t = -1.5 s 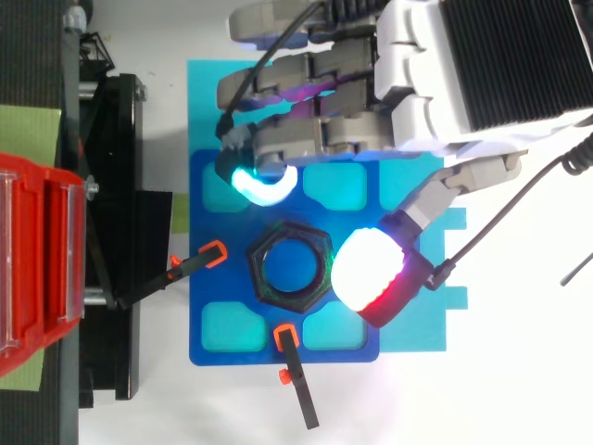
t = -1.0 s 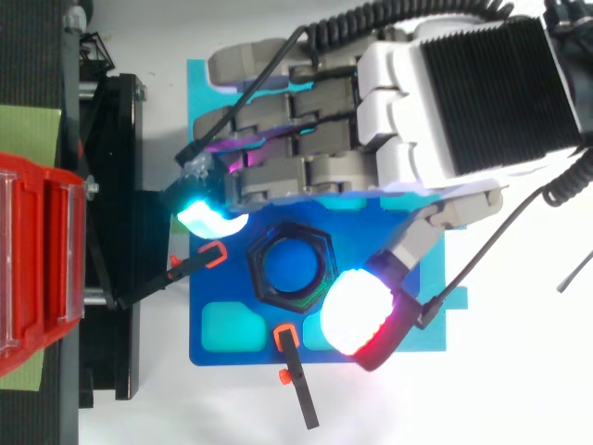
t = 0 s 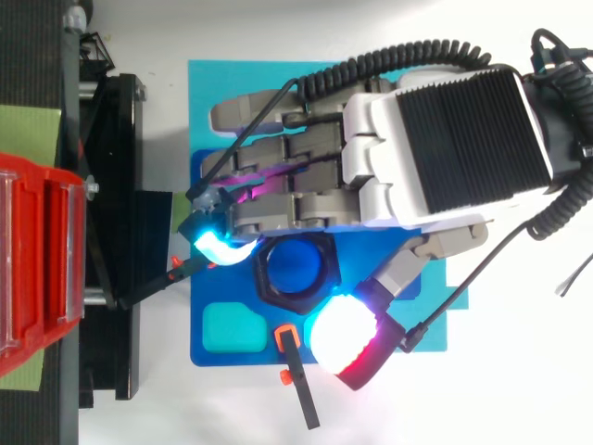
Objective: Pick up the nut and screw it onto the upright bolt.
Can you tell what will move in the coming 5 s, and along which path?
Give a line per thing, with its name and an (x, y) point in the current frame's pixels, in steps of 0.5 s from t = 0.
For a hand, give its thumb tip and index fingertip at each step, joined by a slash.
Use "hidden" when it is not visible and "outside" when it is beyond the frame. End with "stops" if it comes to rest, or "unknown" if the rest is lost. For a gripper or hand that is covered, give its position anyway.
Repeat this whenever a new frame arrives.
five-fingered robot hand: (334, 349)/(224, 250) (335, 327)/(236, 229) (336, 305)/(248, 207) (335, 318)/(228, 212) (338, 344)/(212, 239) (340, 340)/(232, 236) (341, 315)/(255, 218) (345, 301)/(279, 206) (344, 305)/(297, 208) (347, 323)/(256, 222) (350, 337)/(224, 234)

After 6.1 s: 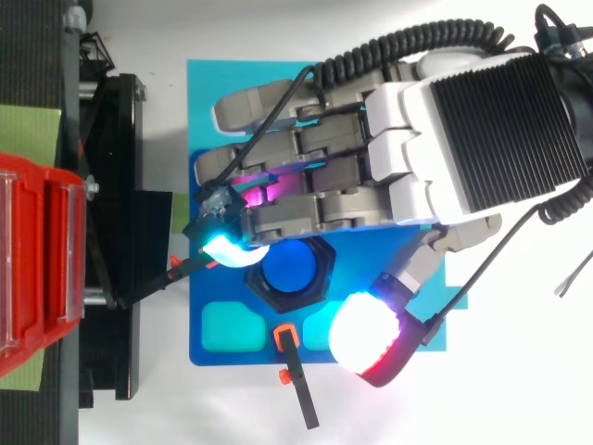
five-fingered robot hand: (354, 348)/(233, 252) (358, 311)/(262, 215) (368, 271)/(266, 173) (370, 279)/(236, 182) (356, 342)/(215, 251) (357, 334)/(222, 249) (360, 309)/(246, 225) (363, 283)/(280, 201) (369, 276)/(286, 188) (369, 297)/(232, 194) (352, 333)/(210, 226)

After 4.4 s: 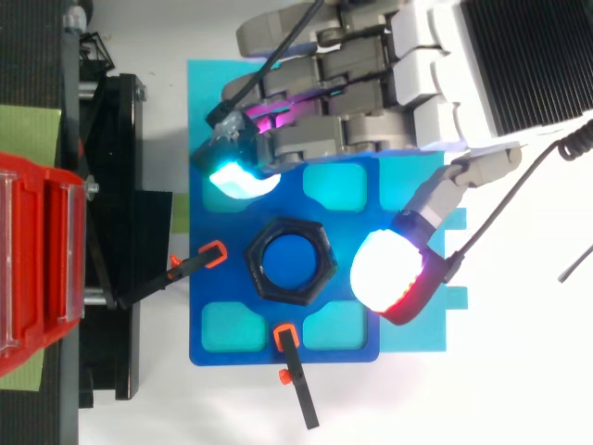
five-fingered robot hand: (375, 285)/(240, 183) (354, 331)/(210, 223) (353, 332)/(221, 226) (353, 329)/(234, 226) (355, 324)/(250, 222) (363, 305)/(247, 203) (362, 332)/(223, 230) (349, 358)/(207, 260) (330, 354)/(199, 264) (317, 349)/(190, 259) (320, 355)/(191, 267)

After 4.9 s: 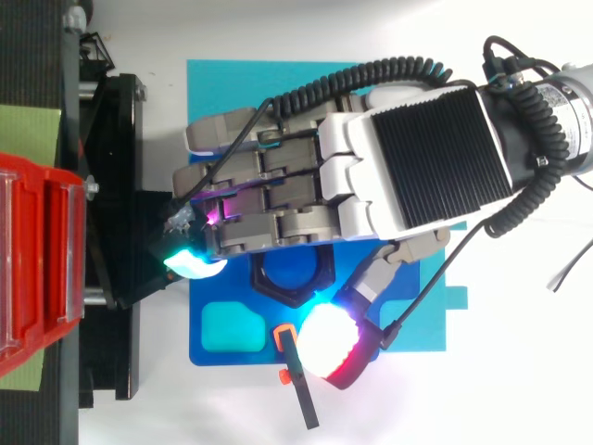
five-fingered robot hand: (320, 352)/(192, 264) (322, 372)/(187, 284) (332, 365)/(197, 277) (343, 358)/(208, 271) (354, 351)/(218, 264) (360, 332)/(233, 244) (373, 315)/(251, 226) (374, 318)/(244, 228) (358, 335)/(202, 252) (349, 343)/(186, 263) (351, 336)/(209, 256)

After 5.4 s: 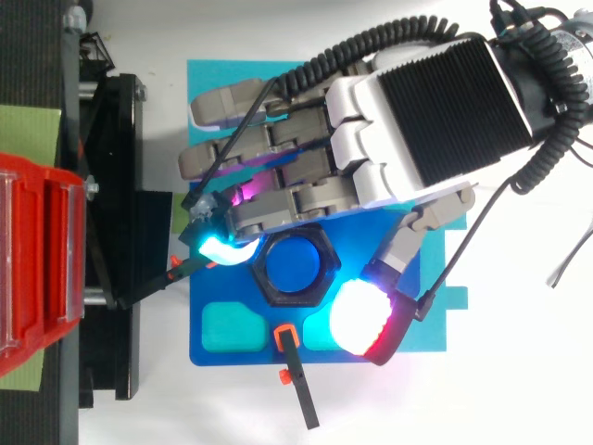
five-fingered robot hand: (352, 331)/(228, 250) (364, 315)/(245, 235) (373, 307)/(250, 227) (376, 327)/(229, 245) (376, 369)/(199, 288) (380, 349)/(215, 269) (384, 328)/(231, 249) (390, 311)/(244, 231) (398, 298)/(254, 216) (386, 327)/(214, 238) (366, 354)/(197, 264)

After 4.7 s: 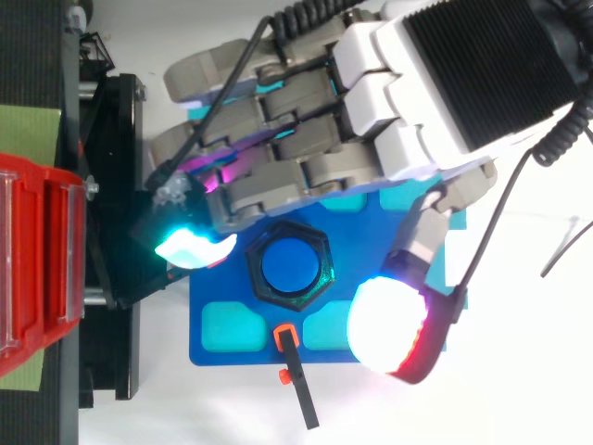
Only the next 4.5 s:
five-fingered robot hand: (379, 342)/(193, 250) (358, 361)/(200, 273) (358, 366)/(212, 282) (361, 360)/(222, 275) (367, 337)/(238, 248) (367, 307)/(262, 219) (362, 286)/(271, 211) (353, 307)/(247, 232) (344, 327)/(223, 253) (335, 348)/(198, 273)

